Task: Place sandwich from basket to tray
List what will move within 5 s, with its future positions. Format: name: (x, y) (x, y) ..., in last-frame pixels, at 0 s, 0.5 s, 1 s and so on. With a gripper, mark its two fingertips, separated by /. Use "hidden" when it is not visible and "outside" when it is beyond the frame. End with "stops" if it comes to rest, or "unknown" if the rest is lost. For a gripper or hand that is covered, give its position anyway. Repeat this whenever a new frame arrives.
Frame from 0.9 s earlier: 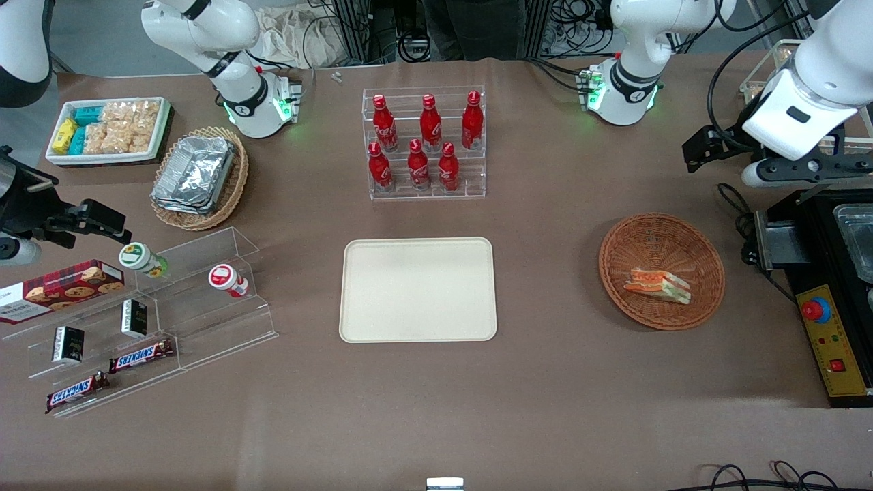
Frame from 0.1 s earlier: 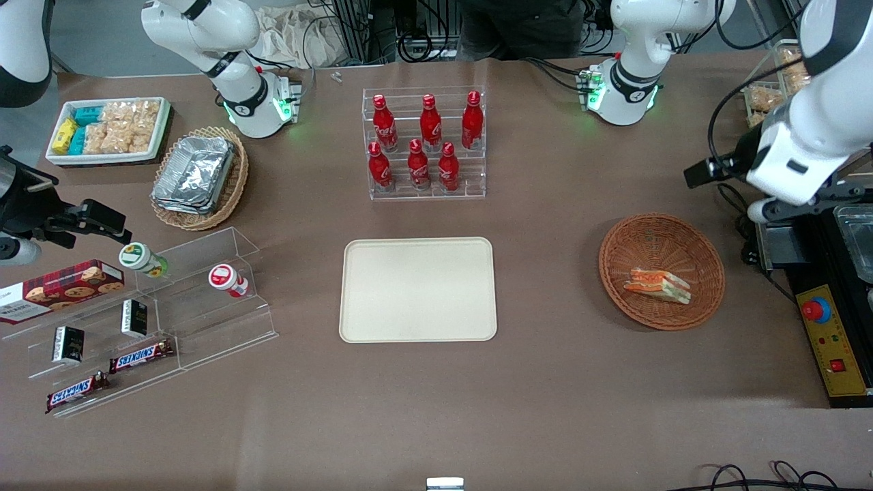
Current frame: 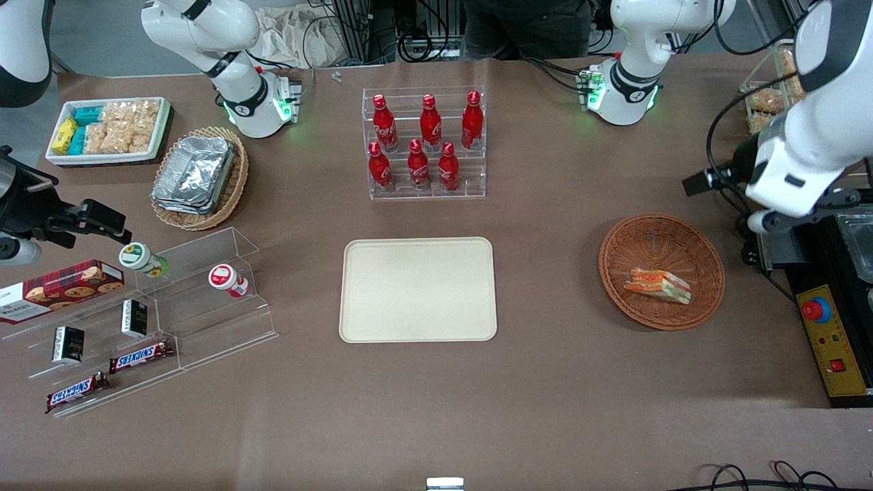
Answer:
wrapped triangular sandwich: (659, 285) (659, 285) (659, 285) (659, 285) (659, 285) (662, 277) (623, 260) (543, 262) (480, 282) (476, 290) (476, 291)
gripper: (690, 193)/(740, 177) (674, 265)/(700, 233) (654, 297)/(663, 260) (653, 305)/(660, 268) (654, 304)/(661, 269) (659, 295)/(662, 279) (633, 255)/(638, 248) (529, 244)/(537, 240) (464, 264)/(472, 263) (470, 277)/(478, 277) (458, 285)/(489, 283)

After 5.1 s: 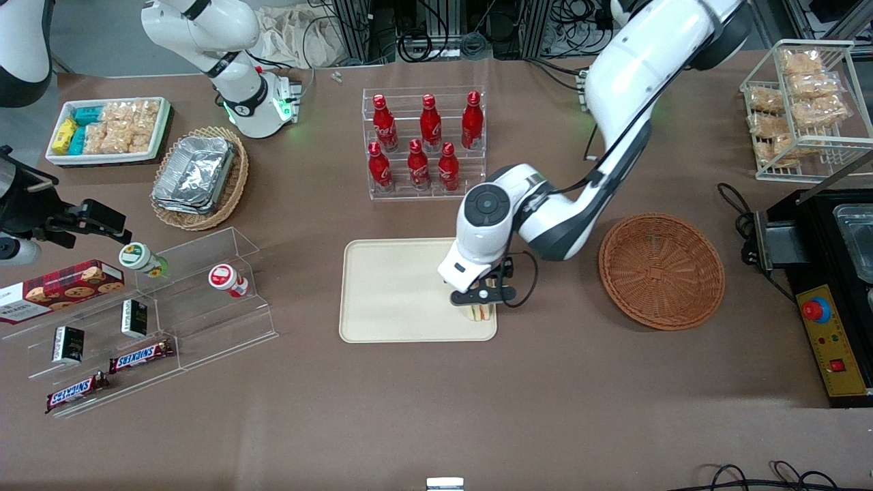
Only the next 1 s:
gripper: (459, 285)/(494, 282) (533, 234)/(582, 228) (634, 218)/(686, 213)

